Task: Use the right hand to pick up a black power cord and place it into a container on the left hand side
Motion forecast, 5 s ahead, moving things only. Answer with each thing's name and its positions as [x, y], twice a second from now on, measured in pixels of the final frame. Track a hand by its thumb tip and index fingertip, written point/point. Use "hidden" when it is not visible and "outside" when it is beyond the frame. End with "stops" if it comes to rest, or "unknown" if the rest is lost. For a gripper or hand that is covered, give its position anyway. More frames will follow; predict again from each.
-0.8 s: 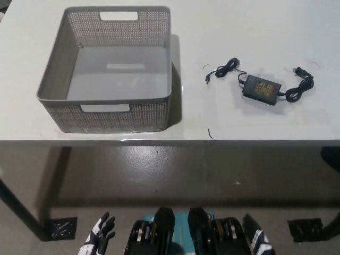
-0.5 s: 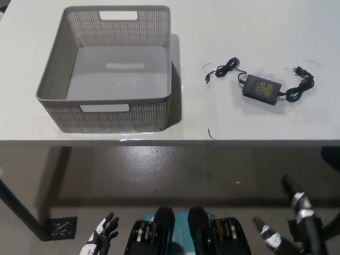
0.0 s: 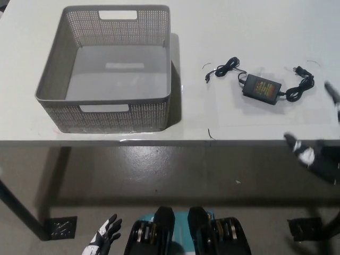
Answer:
black power cord with adapter: [261, 87] [261, 87] [261, 87] [261, 87] [261, 87] [261, 87] [264, 85] [269, 79] [277, 67] [281, 25] hidden
left robot hand: [120, 234]/[116, 215] [128, 245]/[123, 226] [130, 249]/[126, 229] [131, 250]/[127, 229] [131, 250]/[127, 229] [131, 249]/[127, 228] [131, 246]/[127, 226] [131, 245]/[128, 224] stops
right robot hand: [286, 135]/[326, 83] [257, 85]/[286, 41] [243, 80]/[261, 41] [243, 89]/[257, 52] [252, 98]/[267, 67] [259, 104]/[275, 77] [264, 101]/[275, 75] [275, 93]/[279, 70] [280, 79]/[287, 54] [278, 31]/[287, 18] [237, 2]/[250, 0]

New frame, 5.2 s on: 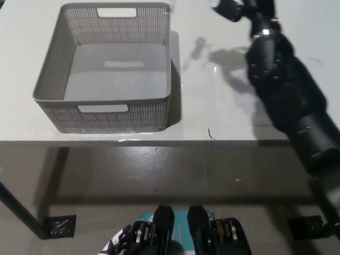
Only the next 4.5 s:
black power cord with adapter: hidden [107, 8] [105, 64] [97, 95] stops
left robot hand: [133, 246]/[131, 225] [135, 248]/[135, 226] [137, 249]/[138, 227] [138, 249]/[139, 225] [137, 247]/[139, 224] [135, 245]/[138, 222] [123, 227]/[128, 194] [118, 218]/[123, 188] [118, 218]/[123, 189] [121, 214]/[125, 189]
right robot hand: [211, 0]/[226, 0] [121, 9]/[132, 0] [94, 43]/[108, 8] [97, 61]/[116, 10] [124, 50]/[150, 2] [176, 42]/[216, 0] [223, 219]/[246, 172] [217, 247]/[233, 212] [217, 247]/[235, 209] [220, 241]/[237, 200]

